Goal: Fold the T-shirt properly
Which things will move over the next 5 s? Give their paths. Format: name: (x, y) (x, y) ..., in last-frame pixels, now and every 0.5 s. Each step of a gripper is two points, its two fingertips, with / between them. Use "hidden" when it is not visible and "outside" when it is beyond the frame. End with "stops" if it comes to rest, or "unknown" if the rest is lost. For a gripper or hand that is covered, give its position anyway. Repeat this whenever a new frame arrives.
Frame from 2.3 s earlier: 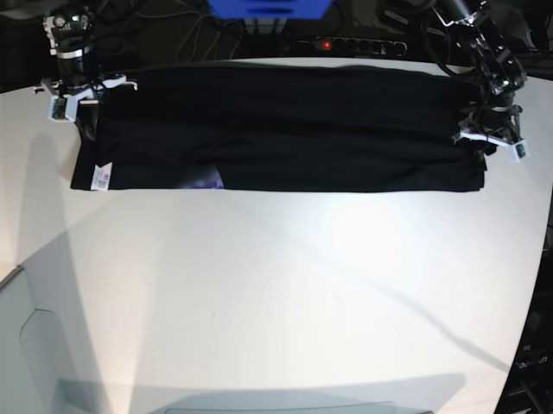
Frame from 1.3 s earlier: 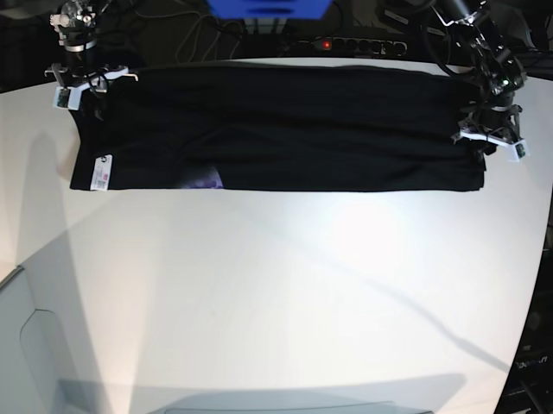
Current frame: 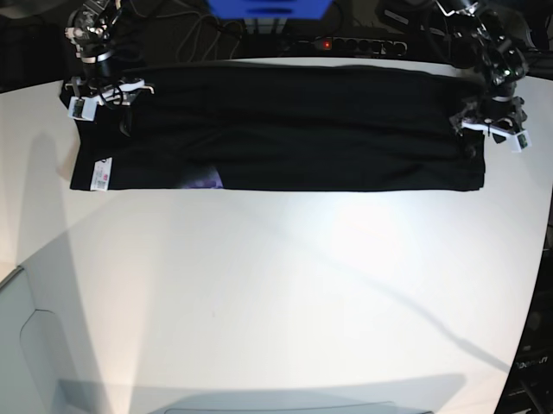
black T-shirt with sun print: (277, 129) (279, 128) (280, 128) (283, 136) (251, 136) (236, 136) (225, 136) stops
robot's left gripper: (494, 141)/(465, 153) (481, 139)/(459, 147) (485, 140)/(483, 141) (489, 161)/(486, 162) (392, 155)/(389, 155) (306, 148)/(303, 147) (271, 151)/(268, 149) (268, 148)/(254, 139) (311, 171)/(274, 151) (342, 164)/(313, 152) (229, 132)/(214, 114)
robot's right gripper: (133, 130)/(112, 127) (134, 132)/(112, 130) (135, 139)/(114, 136) stops

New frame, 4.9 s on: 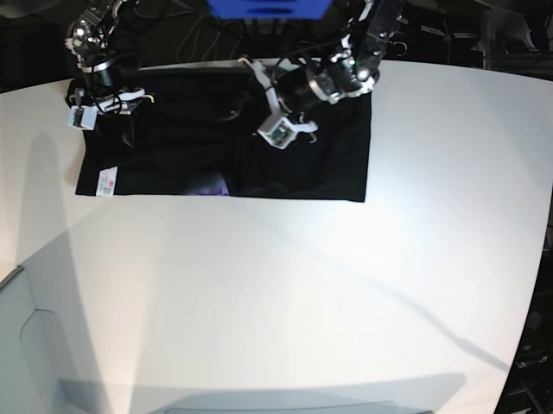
black T-shirt with sun print: (223, 135) (223, 135) (224, 134) (225, 134) (226, 134) (226, 134) (226, 134) (226, 134) (227, 134) (228, 134) (237, 136)
robot's left gripper: (242, 129)/(226, 113) (310, 175)/(287, 161) (263, 184)/(242, 171) (253, 208)/(230, 194) (437, 216)/(418, 219) (487, 158)/(474, 168) (486, 159)/(473, 169) (486, 155)/(473, 166) (485, 152)/(472, 162) (485, 151)/(471, 161) (460, 154)/(445, 163)
robot's right gripper: (135, 139)/(114, 136) (136, 134)/(113, 133) (119, 153)/(94, 153) (97, 142)/(71, 136) (102, 143)/(78, 137) (92, 157)/(65, 152) (102, 141)/(77, 135) (102, 142)/(77, 135) (113, 145)/(88, 139) (110, 144)/(107, 143) (124, 154)/(120, 154)

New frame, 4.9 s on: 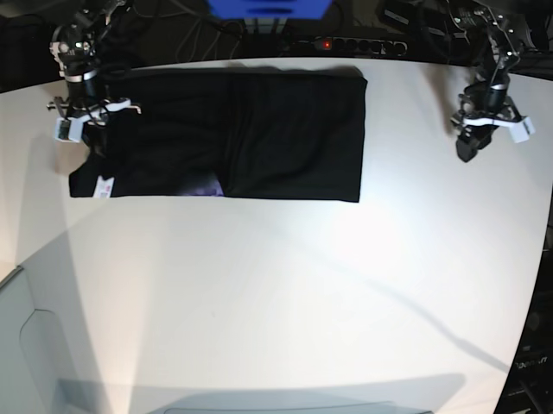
black T-shirt with sun print: (228, 135) (262, 138) (287, 142) (313, 148) (316, 149) (320, 150) (333, 149) (339, 144) stops
robot's left gripper: (478, 150)/(464, 160) (411, 165)/(392, 170) (387, 173)/(368, 177) (387, 173)/(368, 176) (396, 169)/(376, 172) (439, 157)/(421, 162) (410, 153)/(410, 154) (412, 153)/(412, 153) (418, 150)/(418, 150) (449, 151)/(444, 152) (504, 136)/(497, 139)
robot's right gripper: (105, 153)/(101, 153) (187, 153)/(183, 155) (256, 158)/(252, 161) (337, 167)/(334, 170) (359, 165)/(356, 168) (360, 165)/(357, 169) (380, 156)/(378, 159) (390, 144)/(388, 148) (398, 129)/(383, 156) (379, 152)/(358, 181) (343, 127)/(341, 130)

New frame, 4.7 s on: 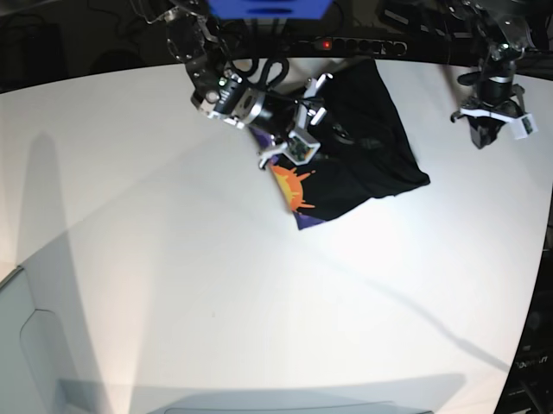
robot's left gripper: (481, 143)/(474, 145) (504, 136)/(497, 139) (503, 134)/(497, 138) (503, 134)/(496, 138) (500, 132)/(491, 137) (480, 142)/(456, 152) (427, 157)/(402, 165) (409, 152)/(407, 153) (425, 138)/(397, 147) (415, 117)/(384, 129) (388, 125)/(382, 127)
robot's right gripper: (353, 142)/(340, 159) (358, 101)/(357, 103) (363, 100)/(362, 102) (342, 118)/(341, 120) (381, 69)/(381, 71) (325, 136)/(324, 138) (302, 131)/(301, 134) (303, 131)/(301, 133) (303, 132)/(301, 134) (286, 150)/(284, 153) (249, 176)/(247, 178)

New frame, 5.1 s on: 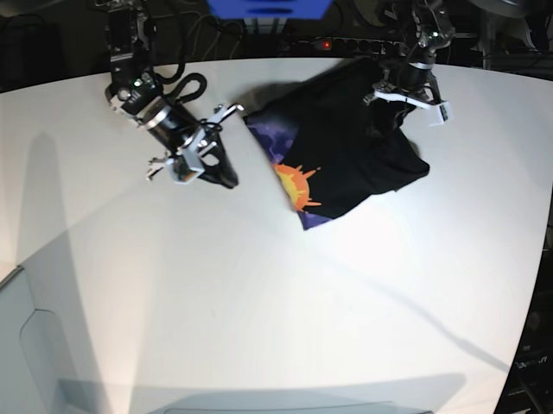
black T-shirt with sun print: (338, 141) (284, 168) (239, 177) (215, 165) (215, 166) (216, 167) (219, 167) (221, 167) stops
robot's left gripper: (388, 127)/(383, 129) (348, 185)/(343, 183) (263, 217)/(260, 211) (216, 190)/(217, 183) (226, 213)/(226, 198) (227, 239)/(228, 195) (221, 279)/(219, 229) (338, 349)/(304, 306) (489, 222)/(444, 209) (508, 201)/(464, 191) (507, 190)/(463, 180)
robot's right gripper: (238, 182)/(235, 183) (151, 206)/(149, 206) (98, 196)/(96, 196) (98, 192)/(96, 192) (108, 197)/(105, 197) (108, 197)/(105, 197) (112, 198)/(109, 198) (145, 189)/(142, 189) (197, 160)/(195, 161) (206, 157)/(205, 157) (209, 145)/(207, 146)

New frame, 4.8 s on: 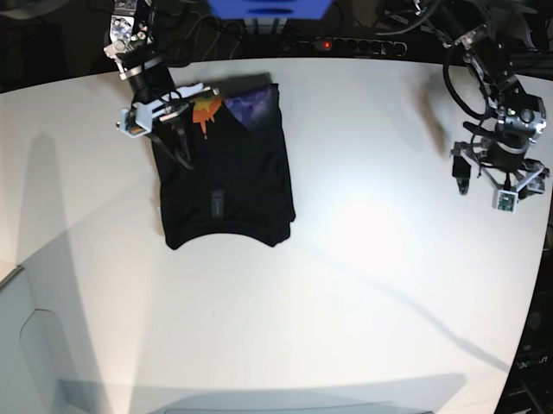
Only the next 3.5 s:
robot's left gripper: (509, 199)/(465, 189) (506, 187)/(462, 177) (504, 156)/(461, 145) (464, 80)/(464, 80) (411, 19)/(411, 19) (371, 4)/(371, 4) (354, 4)/(354, 4) (350, 12)/(350, 12)
robot's right gripper: (194, 163)/(192, 164) (218, 135)/(216, 136) (184, 137)/(182, 138) (160, 48)/(158, 48) (183, 2)/(182, 2) (201, 4)/(200, 4) (187, 1)/(186, 1) (200, 13)/(199, 13)

